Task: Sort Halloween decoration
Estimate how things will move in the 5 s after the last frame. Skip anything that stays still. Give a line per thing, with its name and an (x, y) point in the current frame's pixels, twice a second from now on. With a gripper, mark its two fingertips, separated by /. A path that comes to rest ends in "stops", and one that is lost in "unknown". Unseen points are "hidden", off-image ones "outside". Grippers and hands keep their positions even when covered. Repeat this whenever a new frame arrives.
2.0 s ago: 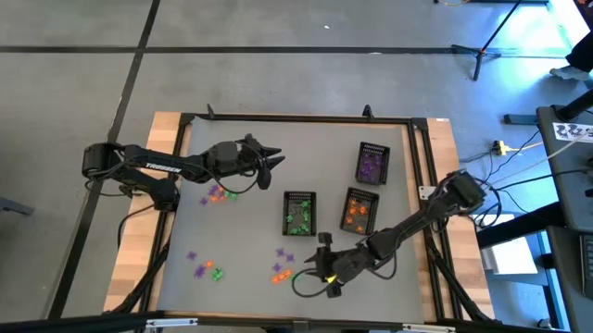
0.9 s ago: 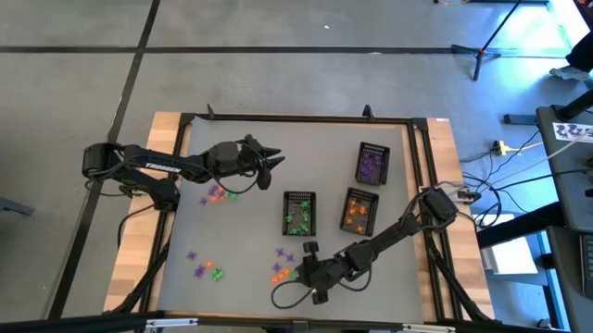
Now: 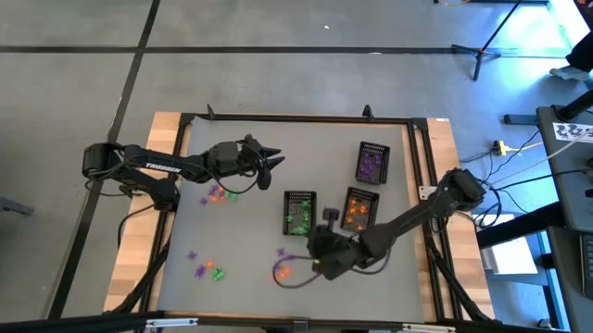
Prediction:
purple toy spider: (290, 258) (290, 258) (290, 258) (290, 258) (291, 258) (292, 259) (293, 260) (292, 263) (294, 263) (309, 249) (349, 206)
robot's right gripper: (305, 231)/(305, 229) (299, 240)/(301, 229) (291, 278)/(290, 268) (291, 260)/(291, 251) (293, 261)/(293, 261) (296, 271)/(296, 271) (298, 270)/(298, 262) (299, 266)/(299, 265) (298, 264)/(298, 264) (309, 254)/(309, 254) (355, 196)/(355, 196)

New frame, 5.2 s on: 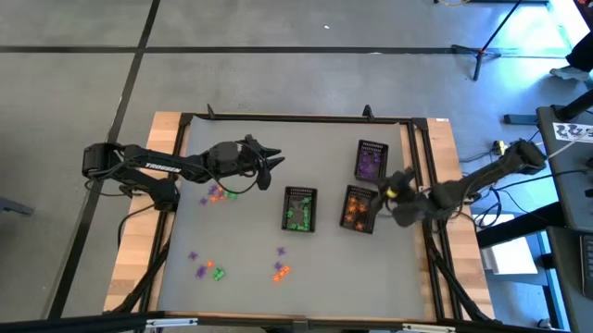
purple toy spider: (370, 182) (369, 167) stops
orange toy pumpkin: (286, 269) (286, 269) (286, 269) (286, 269) (288, 268) (290, 267) (300, 263) (340, 227) (355, 206) stops
robot's right gripper: (370, 177)/(370, 177) (369, 174)/(376, 169) (335, 232)/(335, 222) (298, 274)/(296, 264) (290, 272)/(289, 263) (290, 270)/(290, 268) (302, 266)/(302, 266) (347, 227)/(347, 227) (365, 213)/(365, 212) (352, 232)/(353, 223) (315, 262)/(315, 252)

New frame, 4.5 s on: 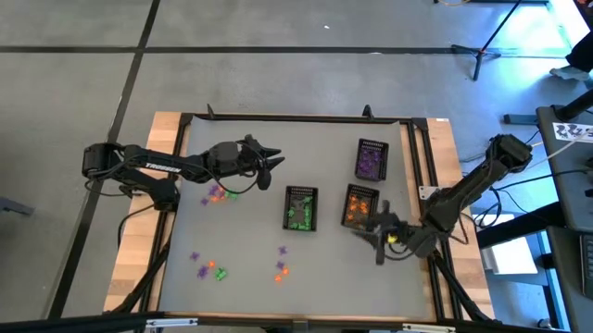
orange toy pumpkin: (284, 271) (284, 271) (284, 270) (284, 268) (285, 267) (285, 266) (285, 265) (288, 265) (304, 258) (339, 217) (350, 204)
robot's right gripper: (352, 232)/(353, 223) (315, 262)/(315, 252) (291, 282)/(289, 273) (288, 277)/(287, 269) (289, 270)/(289, 270) (289, 272)/(289, 270) (289, 270)/(289, 262) (292, 265)/(292, 265) (305, 265)/(305, 265) (345, 221)/(345, 221) (352, 218)/(354, 213)

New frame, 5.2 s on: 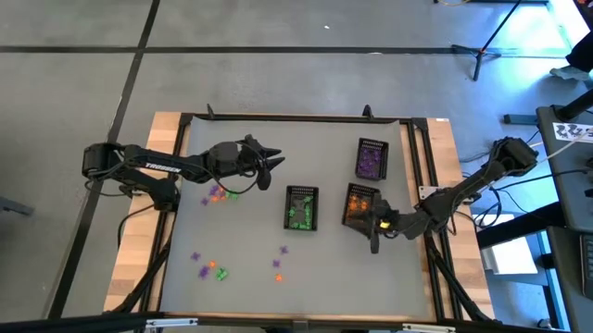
purple toy spider: (284, 250) (284, 250) (284, 250) (284, 249) (284, 248) hidden (334, 224) (367, 169) (369, 160) stops
robot's right gripper: (346, 225)/(347, 217) (314, 254)/(315, 244) (288, 262)/(288, 253) (283, 252)/(284, 243) (287, 250)/(288, 245) (299, 261)/(299, 261) (335, 227)/(335, 227) (373, 167)/(373, 167) (358, 173)/(365, 167) (339, 219)/(338, 206) (291, 262)/(290, 248)

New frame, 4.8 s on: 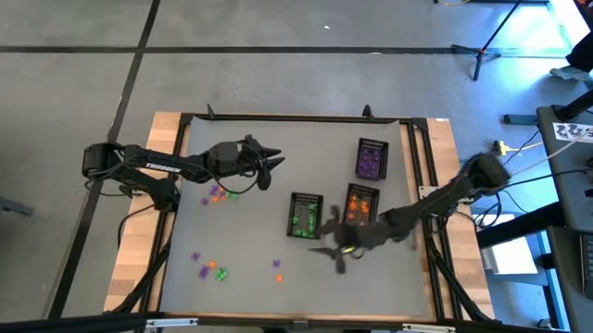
purple toy spider: (276, 264) (276, 264) (276, 262) (278, 264) (280, 279) (325, 219) (372, 160) stops
robot's right gripper: (309, 248)/(308, 234) (278, 273)/(276, 260) (278, 272)/(277, 259) (278, 268)/(278, 264) (282, 276)/(282, 275) (322, 223)/(322, 222) (380, 166)/(380, 165) (376, 170)/(384, 165) (339, 223)/(337, 212) (294, 272)/(292, 260) (281, 285)/(279, 274)

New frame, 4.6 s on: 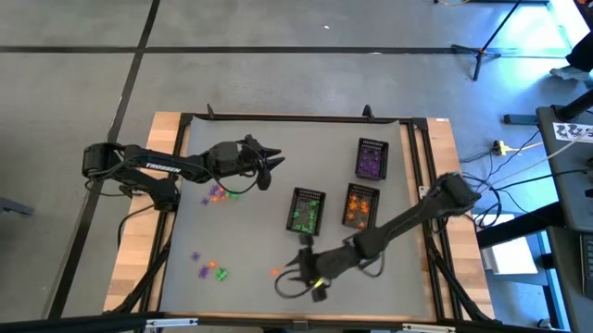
orange toy pumpkin: (275, 273) (277, 272) (278, 272) (280, 271) (324, 228) (356, 201) (360, 201) (359, 198) (362, 201) stops
robot's right gripper: (289, 279)/(287, 267) (280, 279)/(279, 268) (278, 273)/(278, 264) (283, 274)/(283, 274) (318, 242)/(318, 242) (359, 206)/(359, 206) (362, 208)/(363, 207) (356, 213)/(360, 204) (363, 217)/(368, 208) (360, 221)/(363, 213) (363, 215)/(363, 214)

